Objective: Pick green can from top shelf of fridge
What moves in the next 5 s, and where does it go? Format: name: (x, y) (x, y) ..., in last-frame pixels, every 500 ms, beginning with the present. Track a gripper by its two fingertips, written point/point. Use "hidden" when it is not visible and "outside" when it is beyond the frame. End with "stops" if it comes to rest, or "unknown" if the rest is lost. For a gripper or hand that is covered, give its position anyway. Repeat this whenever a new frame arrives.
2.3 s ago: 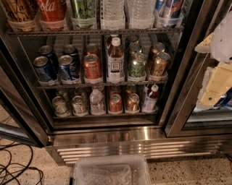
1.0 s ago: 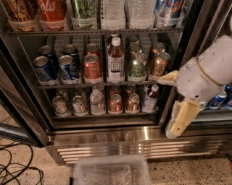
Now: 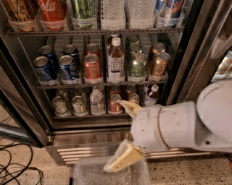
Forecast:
robot gripper: (105, 169)/(120, 102) (86, 148)/(113, 91) (77, 126)/(115, 81) (72, 118)/(114, 72) (79, 104)/(126, 61) (91, 86)/(145, 49) (92, 73)/(155, 33) (49, 61)/(121, 15) (32, 51)/(106, 12) (26, 43)/(101, 18) (25, 34)/(101, 20)

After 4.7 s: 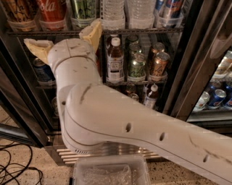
robot gripper: (25, 40)/(100, 20) (25, 30)/(101, 16) (27, 19)/(103, 3) (31, 13)/(98, 0) (33, 10)/(94, 0) (36, 7)/(95, 0) (42, 6)/(98, 0) (45, 8)/(94, 0) (42, 7)/(88, 0) (48, 9)/(86, 1) (56, 10)/(83, 5)

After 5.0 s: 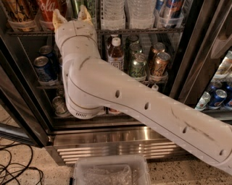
green soda can: (83, 9) (83, 9) (83, 9) (83, 9) (83, 9) (83, 8) (83, 7) (82, 6) (82, 4) hidden hidden
robot gripper: (56, 10)/(83, 5) (55, 8)/(86, 3) (54, 7)/(88, 1) (56, 5)/(93, 0) (67, 1)/(99, 0) (67, 0)/(99, 0) (69, 0)/(98, 0) (68, 0)/(97, 0) (67, 0)/(95, 0) (66, 0)/(95, 0) (61, 0)/(95, 0)

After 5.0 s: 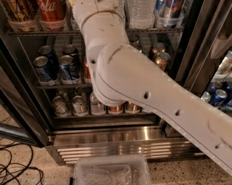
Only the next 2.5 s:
green soda can: hidden hidden (72, 3) (80, 25) (83, 46) (84, 60)
robot gripper: (61, 0)/(95, 0) (50, 0)/(88, 0) (47, 5)/(88, 0) (59, 35)/(96, 17) (62, 59)/(96, 34) (63, 73)/(95, 43)

